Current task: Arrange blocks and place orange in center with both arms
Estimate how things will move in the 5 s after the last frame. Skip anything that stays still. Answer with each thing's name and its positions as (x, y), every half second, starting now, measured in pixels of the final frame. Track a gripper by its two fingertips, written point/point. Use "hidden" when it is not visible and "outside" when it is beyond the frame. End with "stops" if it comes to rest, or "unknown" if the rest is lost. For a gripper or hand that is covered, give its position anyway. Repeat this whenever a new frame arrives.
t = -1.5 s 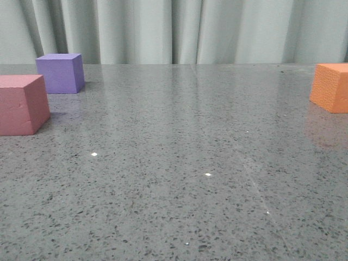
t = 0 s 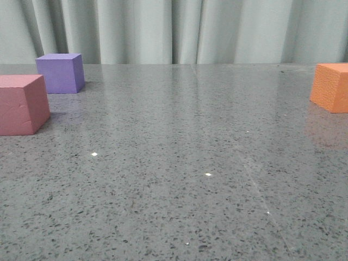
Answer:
orange block: (341, 88) (341, 88) (341, 88) (341, 88) (341, 88) (340, 88) (312, 34) (231, 49) (193, 66) (193, 72) (192, 81)
robot's right gripper: outside outside outside (346, 7)/outside (330, 62)/outside (327, 87)/outside (289, 30)/(323, 34) (211, 47)/(246, 51) (177, 64)/(210, 66) (177, 73)/(211, 74) (178, 74)/(211, 76)

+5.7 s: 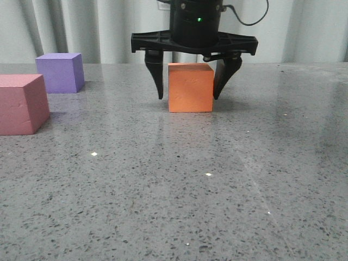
robot's right gripper: (172, 89)/(212, 90) (180, 53)/(224, 54) outside outside outside outside outside outside outside stops

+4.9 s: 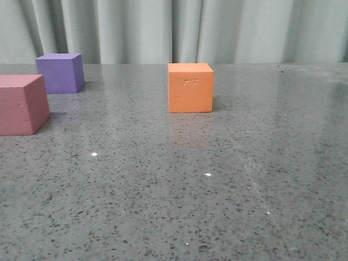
orange block: (191, 88) (191, 88) (191, 88) (191, 88) (191, 88) (191, 88) (191, 88) (191, 88) (183, 81) (167, 73) (114, 56)
robot's left gripper: outside outside outside outside outside (182, 41)/(225, 37) (168, 49)/(211, 47) (167, 73)/(208, 73) (171, 77)/(205, 76) (155, 44)/(184, 44) outside

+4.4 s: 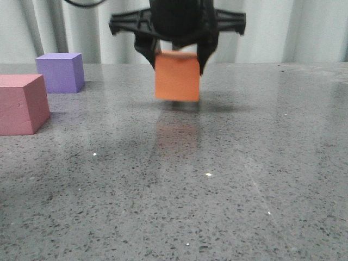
orange block: (177, 76) (124, 59) (72, 42) (30, 31) (31, 43) (37, 63) (41, 76) (41, 79) (41, 83) stops
robot's left gripper: (165, 65)/(194, 65) outside (13, 10)/(46, 10) (17, 23)/(49, 22) (17, 28)/(48, 26) (28, 53)/(58, 52) (33, 67)/(62, 65) (32, 76)/(60, 75) (32, 78)/(65, 77) (19, 58)/(61, 55) outside

